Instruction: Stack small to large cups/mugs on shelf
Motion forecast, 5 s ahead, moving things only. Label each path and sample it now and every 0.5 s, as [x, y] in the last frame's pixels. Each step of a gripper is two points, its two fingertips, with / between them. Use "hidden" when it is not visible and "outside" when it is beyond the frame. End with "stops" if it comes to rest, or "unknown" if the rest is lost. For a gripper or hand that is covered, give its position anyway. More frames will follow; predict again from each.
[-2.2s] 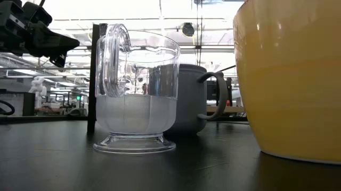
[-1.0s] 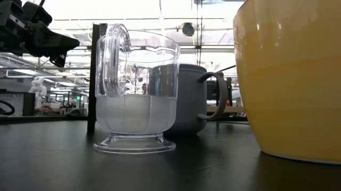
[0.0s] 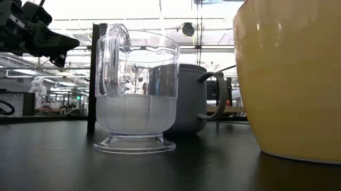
right gripper: outside outside outside outside outside outside outside [279, 22]/[256, 41] [281, 18]/[257, 36] [290, 8]/[266, 27] outside

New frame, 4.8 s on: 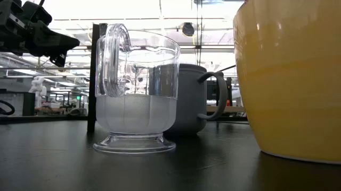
right gripper: outside outside outside outside outside [293, 19]/[264, 40] [295, 32]/[267, 51] [297, 39]/[269, 56] [297, 41]/[269, 58] [296, 43]/[269, 59] [296, 50]/[275, 61]

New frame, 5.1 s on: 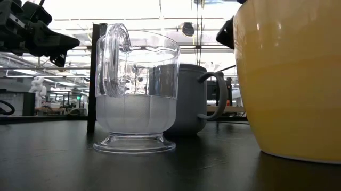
yellow ceramic mug: [299, 77] [297, 76] [305, 72] [308, 63] [306, 52] [305, 47] [302, 46] [288, 30] [272, 22] [255, 7] [255, 2]
right gripper: [296, 52]/[277, 62] [293, 56]/[285, 59] [296, 54]/[288, 57] [297, 46]/[290, 49] [296, 35]/[289, 38] [295, 30]/[289, 33] [293, 28]/[286, 32] [282, 7]/[277, 11] [272, 0]/[267, 3] outside outside

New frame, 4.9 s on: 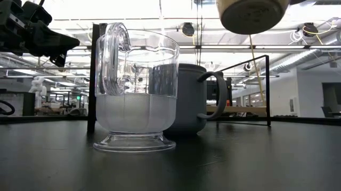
yellow ceramic mug: [255, 2] [256, 2] [230, 17] [210, 24] [194, 34] [192, 51] [191, 68] [190, 78] [188, 81] [188, 83] [188, 86]
right gripper: outside outside outside outside [200, 25]/[197, 27] [198, 42]/[194, 44] [195, 59]/[192, 61] [193, 68]/[190, 70] [191, 71]/[188, 73] [191, 74]/[188, 76] [191, 77]/[188, 79]

